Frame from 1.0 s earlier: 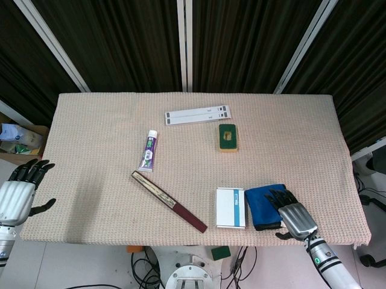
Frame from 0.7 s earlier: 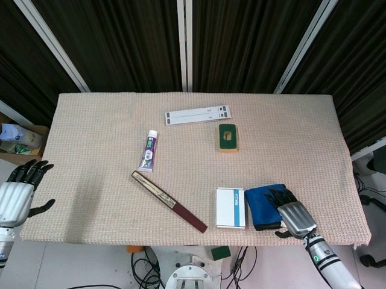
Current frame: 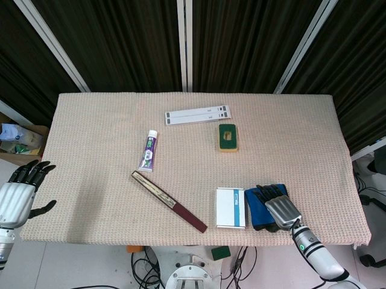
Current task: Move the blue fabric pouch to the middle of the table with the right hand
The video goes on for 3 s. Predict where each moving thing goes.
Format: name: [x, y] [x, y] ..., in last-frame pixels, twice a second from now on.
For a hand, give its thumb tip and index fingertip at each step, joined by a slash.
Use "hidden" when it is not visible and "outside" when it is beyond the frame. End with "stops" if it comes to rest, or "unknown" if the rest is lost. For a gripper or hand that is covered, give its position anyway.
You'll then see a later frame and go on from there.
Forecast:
blue fabric pouch: [268, 207] [273, 210] [280, 208] [239, 168] [204, 158] [196, 158] [196, 158]
left hand: [55, 202]/[55, 166] [62, 202]/[58, 167] [61, 203]/[56, 168] [57, 202]/[50, 167] [54, 202]/[47, 167] [55, 202]/[48, 167] [58, 202]/[51, 167]
right hand: [267, 228]/[253, 192] [272, 223]/[261, 199] [274, 218]/[266, 195] [230, 176]/[220, 156] [191, 163]/[186, 141] [228, 172]/[229, 141] [306, 192]/[305, 151]

